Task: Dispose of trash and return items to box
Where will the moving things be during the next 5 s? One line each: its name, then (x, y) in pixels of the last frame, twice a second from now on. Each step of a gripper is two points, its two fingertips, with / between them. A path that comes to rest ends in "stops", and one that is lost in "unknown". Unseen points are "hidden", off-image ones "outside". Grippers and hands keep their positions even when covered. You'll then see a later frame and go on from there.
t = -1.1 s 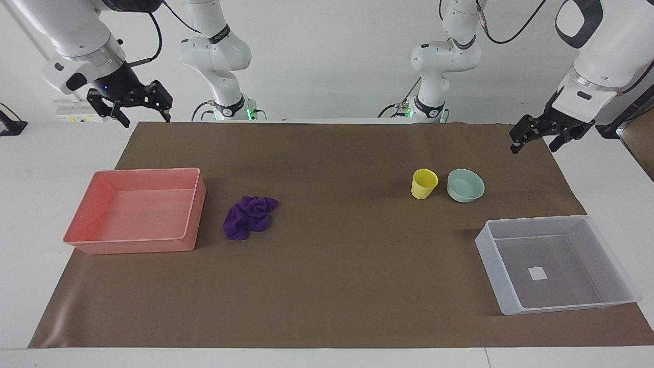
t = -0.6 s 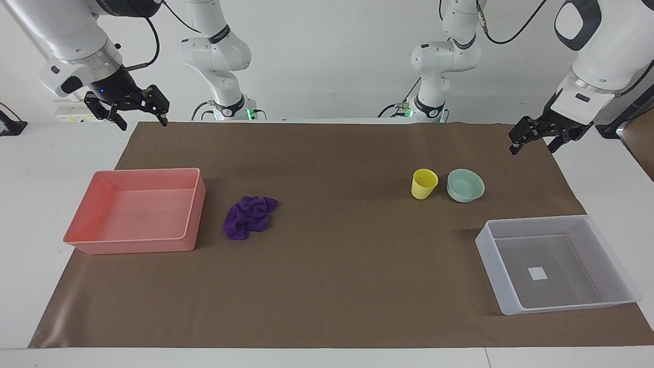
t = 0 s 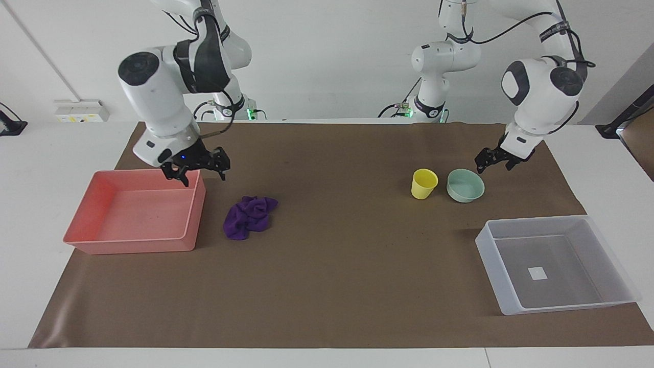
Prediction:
purple cloth: (249, 217) (249, 217) (248, 218) (233, 208) (207, 190) (153, 181) (164, 198) (168, 205) stops
mint green bowl: (465, 185) (466, 186) (467, 186) (487, 187) (517, 196) (536, 259) (534, 264) stops
yellow cup: (424, 184) (424, 184) (424, 184) (424, 184) (424, 184) (424, 184) (424, 184) (424, 184) (424, 184) (424, 184) (443, 184)
robot's left gripper: (480, 173)/(506, 169) (473, 192)/(484, 190) (480, 190)/(482, 190) (498, 170)/(499, 170) (532, 195)/(532, 195) (549, 256)/(550, 256) (546, 259)/(551, 256) (538, 225)/(560, 216) (451, 170)/(478, 167) (430, 180)/(446, 178) (438, 181)/(439, 181)
robot's right gripper: (189, 185)/(223, 179) (225, 212)/(254, 207) (237, 214)/(248, 212) (235, 207)/(239, 206) (199, 178)/(203, 178) (141, 171)/(146, 170) (157, 189)/(160, 188) (152, 192)/(169, 190) (168, 180)/(200, 177) (162, 150)/(198, 146) (153, 138)/(190, 132)

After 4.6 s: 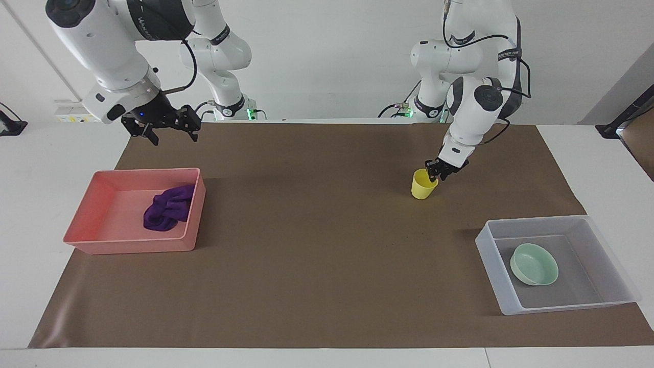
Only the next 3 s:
yellow cup: (424, 184) (450, 184) (515, 218) (547, 253) (544, 261) stops
robot's left gripper: (432, 181)/(442, 180) (442, 181)/(443, 180) (538, 203)/(538, 202) (558, 252)/(559, 252) (547, 251)/(552, 247) (529, 232)/(553, 221) (509, 157)/(542, 151)

